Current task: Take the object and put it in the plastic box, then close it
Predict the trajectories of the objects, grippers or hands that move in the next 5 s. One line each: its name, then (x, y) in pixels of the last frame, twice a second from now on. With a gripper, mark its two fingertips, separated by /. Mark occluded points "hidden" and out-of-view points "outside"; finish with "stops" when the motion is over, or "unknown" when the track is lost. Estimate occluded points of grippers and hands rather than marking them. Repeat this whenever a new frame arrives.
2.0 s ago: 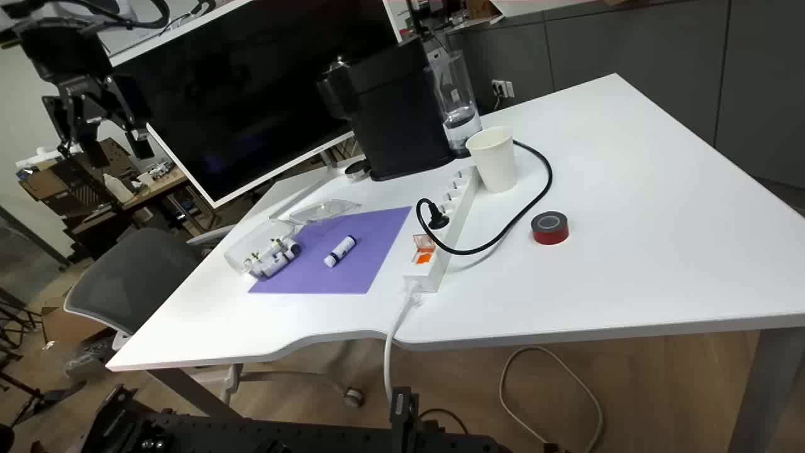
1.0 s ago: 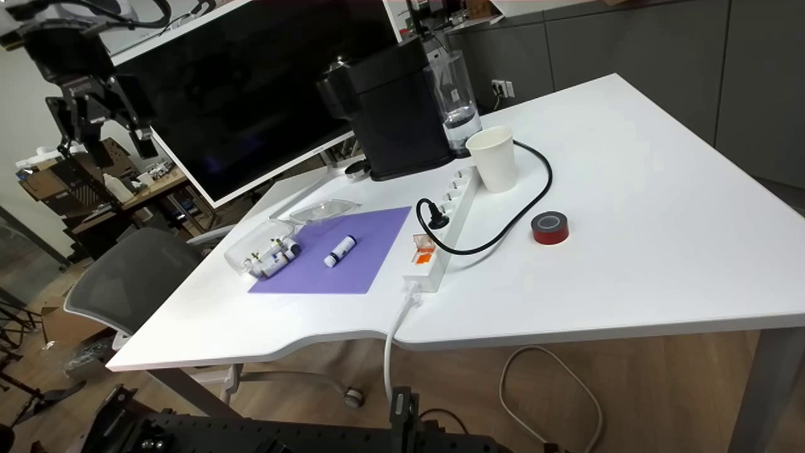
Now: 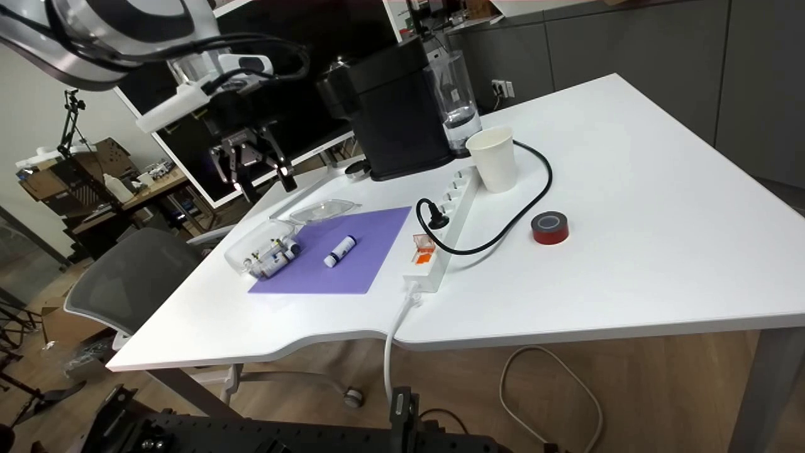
small white bottle with dark band: (340, 250) (340, 250) (340, 250) (340, 250) (329, 244) (301, 227) (274, 211) (254, 212) (254, 226) (259, 247) (260, 254)
gripper: (292, 189)/(257, 200) (303, 200)/(269, 210) (338, 221)/(306, 225) (354, 234)/(323, 238) (352, 248)/(338, 250) (339, 238)/(330, 239) (289, 202)/(279, 204) (260, 208)/(250, 211) (260, 226)/(250, 228) (277, 231)/(253, 235) (263, 216)/(228, 213)

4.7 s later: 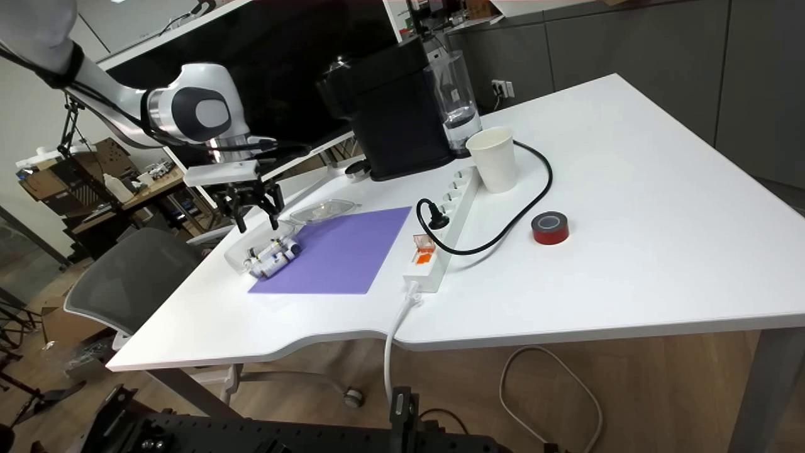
clear plastic box lid: (323, 210) (323, 210) (323, 210) (323, 210) (323, 210) (323, 210) (323, 210) (321, 210) (318, 209) (314, 206) (307, 201)
gripper: (276, 228)/(247, 231) (262, 210)/(228, 203) (288, 212)/(258, 197) (303, 227)/(276, 207) (328, 227)/(301, 210) (334, 232)/(308, 214) (345, 232)/(318, 216) (342, 225)/(314, 209) (334, 224)/(305, 207) (329, 219)/(298, 203) (323, 205)/(289, 194)

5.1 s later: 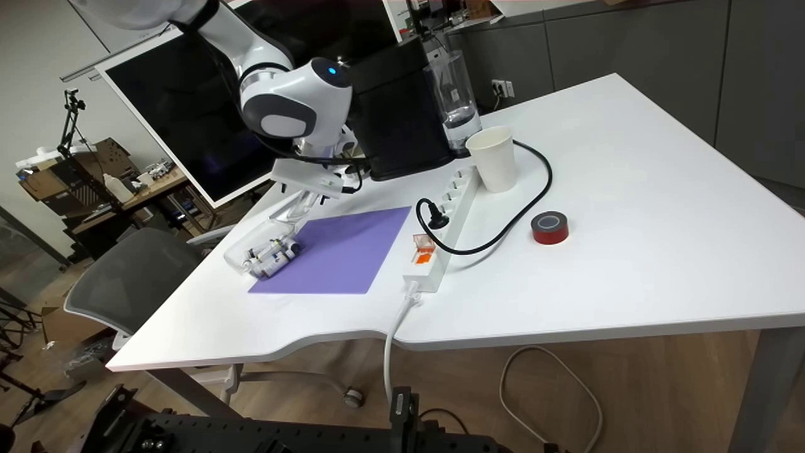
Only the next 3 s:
clear plastic box lid: (306, 200) (294, 197) (278, 199) (267, 204) (262, 213) (259, 223) (259, 237)
gripper: (322, 203)/(287, 192) (304, 193)/(266, 186) (290, 198)/(249, 196) (279, 208)/(237, 212) (278, 217)/(238, 228) (284, 226)/(246, 243) (281, 230)/(241, 252)

